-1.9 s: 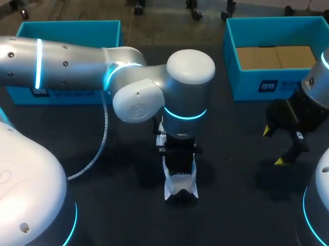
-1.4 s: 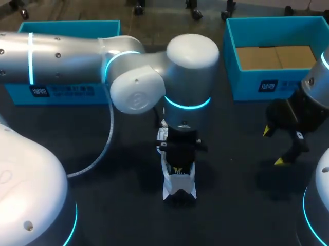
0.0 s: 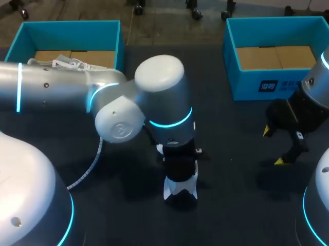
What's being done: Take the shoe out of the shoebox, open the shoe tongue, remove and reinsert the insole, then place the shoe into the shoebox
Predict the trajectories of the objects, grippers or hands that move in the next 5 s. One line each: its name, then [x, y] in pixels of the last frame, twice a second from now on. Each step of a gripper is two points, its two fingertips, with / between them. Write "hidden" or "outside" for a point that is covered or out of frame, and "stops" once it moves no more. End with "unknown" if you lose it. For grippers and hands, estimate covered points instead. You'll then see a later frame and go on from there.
robot's left gripper: [189, 178]/[188, 178] [184, 178]/[184, 178] [176, 181]/[176, 181] [178, 171]/[177, 171] [174, 167]/[174, 167] [175, 163]/[169, 163] [191, 164]/[165, 164] [190, 162]/[162, 162] [188, 151]/[164, 152] [187, 136]/[170, 139] [179, 138]/[168, 140]

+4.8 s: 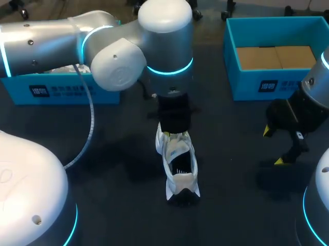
white and beige sneaker: [178, 156] [178, 156] [178, 156] [178, 156] [178, 156] [178, 156] [178, 156] [178, 156] [178, 156] [180, 156] [189, 148]
robot's left gripper: [182, 133]/[169, 134] [179, 150]/[171, 151] [181, 152]/[172, 153] [185, 146]/[166, 150] [187, 141]/[159, 151] [179, 139]/[158, 160] [177, 152]/[170, 180] [178, 163]/[174, 191] [185, 176]/[184, 203] [189, 190]/[190, 206] [191, 192]/[192, 196]

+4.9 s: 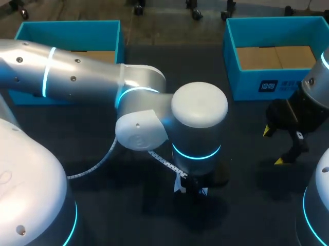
white and beige sneaker: [189, 151] [189, 138] [186, 119] [177, 90] [159, 64] [131, 42] [103, 20] [96, 16] [64, 6] [53, 4] [56, 6]
robot's left gripper: [191, 194]/[192, 198] [191, 183]/[191, 188] [185, 159]/[185, 164] [164, 120]/[163, 124] [161, 107]/[160, 110] [129, 80]/[127, 83] [88, 48]/[87, 51] [80, 41]/[79, 43] [43, 20]/[41, 22] [28, 15]/[25, 17] [21, 16]/[17, 17]

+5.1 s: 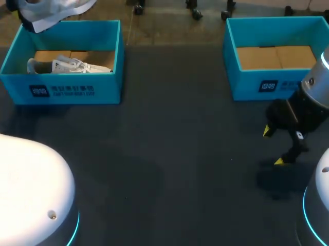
white and beige sneaker: [58, 7] [58, 11] [57, 17] [58, 28] [62, 27] [65, 30] [68, 37] [71, 43] [74, 46] [75, 48] [76, 50]
robot's left gripper: [22, 16]/[18, 17] [12, 14]/[7, 14] [13, 18]/[9, 17] [15, 25]/[10, 25] [20, 22]/[16, 21] [26, 28]/[22, 28] [28, 36]/[24, 35] [33, 42]/[29, 41] [36, 43]/[32, 43] [39, 48]/[35, 47] [43, 49]/[35, 48]

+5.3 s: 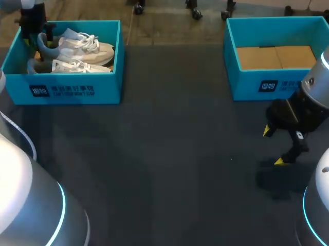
robot's left gripper: [47, 45]/[30, 43] [49, 36]/[26, 34] [37, 36]/[12, 36] [33, 53]/[6, 53] [34, 59]/[8, 60] [38, 63]/[13, 62] [41, 65]/[16, 64] [41, 69]/[17, 69] [42, 73]/[18, 73] stops

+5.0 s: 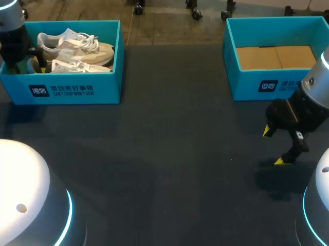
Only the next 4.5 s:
white sneaker with black logo: [70, 73] [70, 73] [70, 73] [69, 73] [68, 73] [65, 69] [65, 66] [65, 60] [59, 47] [52, 37]
robot's left gripper: [42, 72]/[19, 73] [43, 70]/[20, 71] [45, 74]/[22, 74] [41, 77]/[26, 77] [34, 77]/[28, 77] [29, 73]/[25, 73] [26, 65]/[23, 66] [27, 61]/[24, 61] [18, 48]/[15, 48] [4, 36]/[1, 36]

